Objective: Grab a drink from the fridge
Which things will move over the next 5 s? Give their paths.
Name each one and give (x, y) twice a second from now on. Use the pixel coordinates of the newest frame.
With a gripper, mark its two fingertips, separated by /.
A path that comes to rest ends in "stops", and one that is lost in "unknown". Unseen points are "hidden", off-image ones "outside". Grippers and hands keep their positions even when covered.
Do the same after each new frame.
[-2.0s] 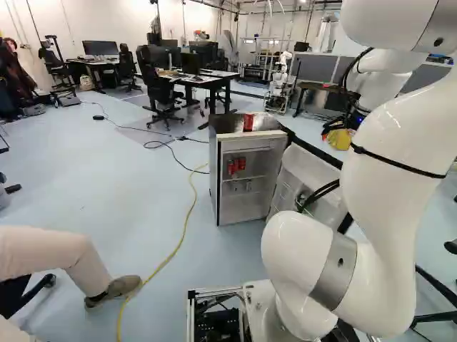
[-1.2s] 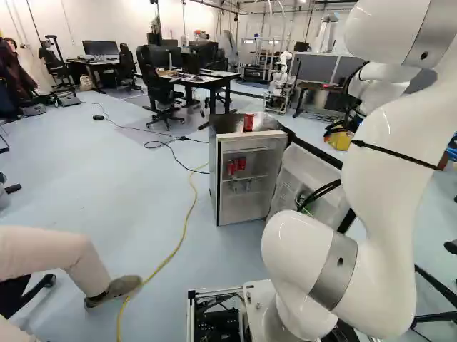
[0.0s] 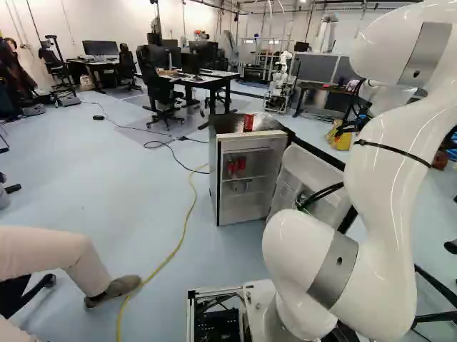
black mini fridge door: (311, 197) (311, 197) (311, 197) (311, 197) (311, 197) (311, 197) (310, 198) (306, 200) (299, 202) (292, 203) (283, 203)
robot's right gripper: (336, 143)/(362, 161) (336, 149)/(360, 166) (334, 152)/(358, 170) (334, 153)/(358, 170) (333, 155)/(357, 173) (330, 159)/(356, 177) (328, 161)/(353, 181) (325, 164)/(351, 184) (319, 166)/(346, 186) (312, 167)/(339, 187) (304, 168)/(332, 188)

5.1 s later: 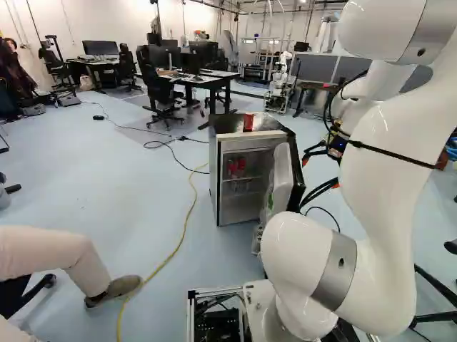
black mini fridge door: (281, 203) (273, 202) (267, 201) (263, 199) (260, 197) (258, 194) (257, 193) (256, 191) (256, 188) stops
robot's right gripper: (303, 168)/(330, 188) (294, 169)/(322, 188) (285, 170)/(313, 188) (275, 171)/(304, 188) (266, 170)/(294, 186) (257, 168)/(285, 182) (251, 165)/(279, 177) (246, 161)/(273, 173) (242, 158)/(268, 169) (239, 156)/(264, 165) (236, 153)/(261, 162)

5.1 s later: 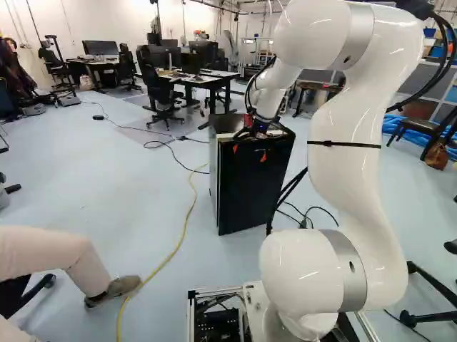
robot's right gripper: (235, 152)/(260, 162) (233, 150)/(258, 159) (232, 149)/(256, 157) (231, 153)/(256, 161) (233, 153)/(258, 161) (236, 149)/(262, 154) (237, 141)/(263, 144) (237, 135)/(264, 136) (234, 127)/(260, 126) (232, 125)/(258, 124) (235, 129)/(260, 129)

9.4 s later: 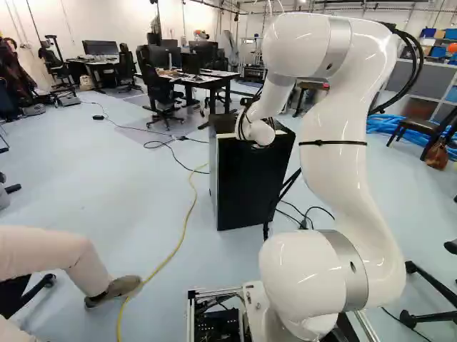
robot's right gripper: (237, 118)/(260, 119) (238, 118)/(260, 119) (243, 117)/(254, 118) (244, 114)/(253, 115) (245, 109)/(254, 109) (245, 109)/(254, 109) (245, 109)/(254, 110) (244, 112)/(253, 112) (244, 118)/(254, 119) (244, 130)/(254, 130) (244, 141)/(255, 141)

